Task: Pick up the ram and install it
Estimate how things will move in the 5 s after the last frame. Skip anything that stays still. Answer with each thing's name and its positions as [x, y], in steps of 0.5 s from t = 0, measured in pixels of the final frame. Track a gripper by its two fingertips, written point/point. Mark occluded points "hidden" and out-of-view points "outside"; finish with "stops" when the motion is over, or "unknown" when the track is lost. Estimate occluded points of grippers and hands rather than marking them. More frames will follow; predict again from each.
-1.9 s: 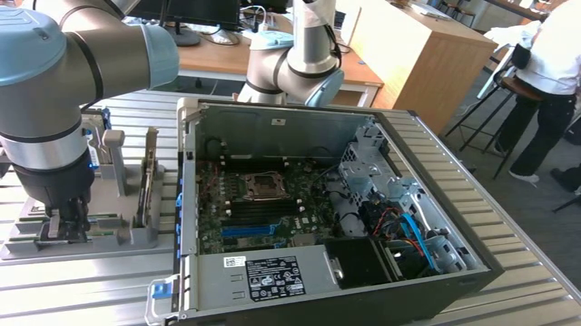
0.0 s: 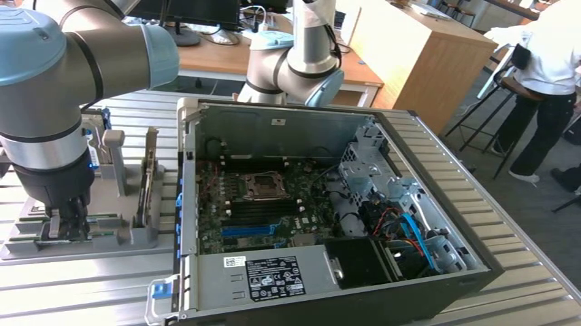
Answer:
green RAM stick: [63, 241] [63, 241] [63, 241] [63, 241] [63, 240] [63, 240] [60, 235] [58, 230] [55, 223] [52, 215] [49, 207]
gripper: [81, 233]/[80, 238] [81, 235]/[80, 236] [81, 235]/[80, 236] [81, 235]/[80, 236] [81, 235]/[80, 236] [80, 233]/[80, 234] [78, 229]/[78, 230] [76, 224]/[76, 225] [74, 217]/[73, 218] [70, 209]/[70, 210] [67, 201]/[67, 202]

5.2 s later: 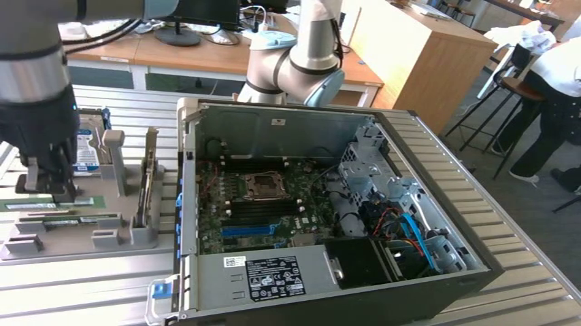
green RAM stick: [48, 204] [46, 197] [43, 190] [41, 182] [39, 175] [36, 168] [33, 162] [31, 156] [30, 152] stops
gripper: [66, 198]/[66, 199] [63, 190]/[63, 191] [60, 183]/[60, 184] [57, 176]/[57, 177] [55, 169]/[54, 170] [52, 162]/[51, 163] [49, 155]/[49, 156] [47, 149]/[46, 150] [45, 146]/[45, 147] stops

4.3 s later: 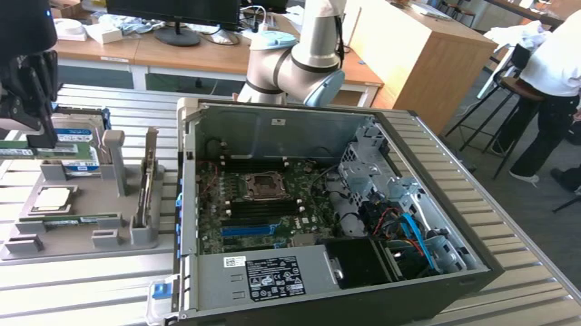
green RAM stick: [29, 150] [31, 150] [32, 150] [34, 149] [45, 149] [56, 149] [66, 149] [76, 149] [86, 149] [101, 150] [118, 150]
gripper: [45, 144]/[44, 144] [44, 143]/[44, 143] [44, 143]/[44, 143] [49, 143]/[49, 143] [59, 143]/[59, 144] [71, 143]/[71, 144] [85, 143]/[84, 144] [98, 144]/[98, 144] [112, 144]/[111, 145] [126, 144]/[125, 145] [141, 145]/[140, 145]

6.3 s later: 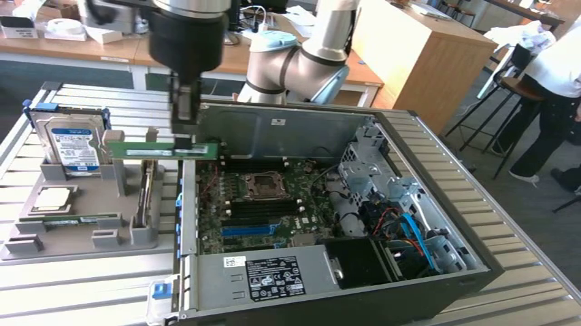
green RAM stick: [164, 151] [178, 151] [192, 151] [206, 151] [218, 151] [229, 152] [240, 152] [251, 152] [260, 152] [268, 153] [275, 153]
gripper: [184, 146]/[184, 146] [198, 146]/[198, 147] [212, 146]/[212, 147] [225, 147]/[225, 147] [237, 147]/[237, 147] [248, 147]/[248, 148] [259, 147]/[259, 148] [269, 148]/[269, 148] [278, 148]/[278, 148] [286, 148]/[286, 149] [292, 148]/[292, 149]

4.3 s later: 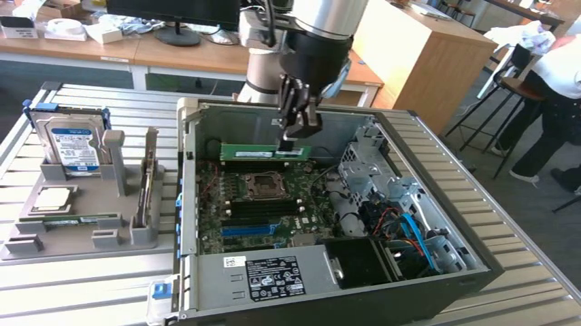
green RAM stick: [265, 153] [272, 153] [276, 153] [277, 153] [282, 153] [283, 153] [283, 151] [282, 147] stops
gripper: [283, 148]/[283, 149] [291, 148]/[291, 149] [292, 148]/[292, 149] [294, 148]/[295, 149] [299, 148]/[300, 149] [300, 148]/[300, 149] [298, 145]/[298, 145] [297, 142]/[297, 143] stops

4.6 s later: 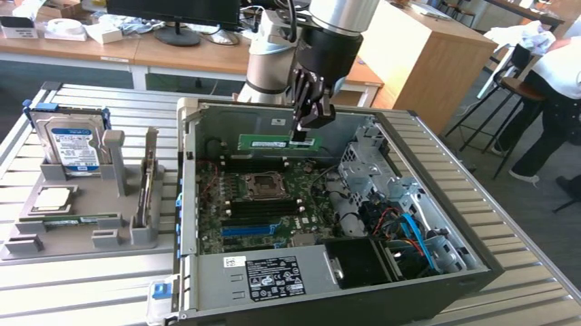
green RAM stick: [280, 143] [279, 144] [279, 145] [278, 147] [278, 149] [277, 151] [277, 153] [277, 155] [276, 156] stops
gripper: [295, 138]/[296, 139] [295, 138]/[295, 139] [295, 140]/[295, 141] [294, 143]/[294, 143] [293, 145]/[293, 146] [293, 147]/[293, 148] [292, 149]/[292, 149] [292, 150]/[292, 151] [291, 152]/[292, 152] stops

